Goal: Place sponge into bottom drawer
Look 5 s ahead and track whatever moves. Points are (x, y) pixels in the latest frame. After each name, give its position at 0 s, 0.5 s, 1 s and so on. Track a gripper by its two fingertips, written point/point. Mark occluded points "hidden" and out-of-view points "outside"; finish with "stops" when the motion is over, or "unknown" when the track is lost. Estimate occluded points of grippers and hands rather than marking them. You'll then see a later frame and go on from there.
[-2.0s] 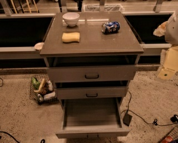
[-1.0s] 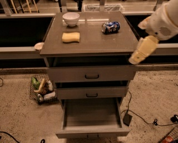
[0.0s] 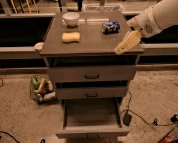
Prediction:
robot gripper: (116, 52)/(127, 23) (110, 51)/(121, 23) (99, 48)/(110, 24) (91, 46)/(103, 26) (84, 44)/(97, 26) (79, 43)/(92, 25) (75, 42)/(88, 26) (73, 43)/(85, 27) (71, 43)/(83, 28) (70, 43)/(81, 29) (71, 43)/(80, 29)

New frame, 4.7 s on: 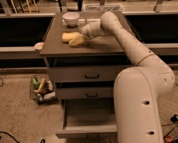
yellow sponge: (71, 37) (72, 36) (73, 36) (74, 37) (76, 45) (77, 52) (77, 68) (76, 82) (76, 87) (80, 100) (86, 111)
robot gripper: (70, 44)/(80, 29) (72, 42)/(80, 30) (74, 41)/(80, 30) (76, 42)/(80, 33) (77, 49)/(81, 39) (79, 57)/(82, 46) (79, 72)/(82, 61) (79, 87)/(82, 76) (78, 91)/(81, 80) (82, 103)/(84, 93) (88, 115)/(90, 105)

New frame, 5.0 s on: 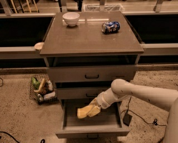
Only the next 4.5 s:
yellow sponge: (86, 111) (89, 113) (92, 115) (94, 117) (96, 117) (97, 117) (98, 117) (100, 118) (101, 119) (102, 120)
robot gripper: (88, 115)/(90, 105) (91, 116)/(92, 107) (93, 118)/(95, 110) (96, 119)/(97, 111) (97, 119)/(98, 112) (98, 120)/(100, 112) (100, 120)/(101, 112) (101, 120)/(103, 113) (102, 122)/(104, 114) (102, 123)/(107, 113)

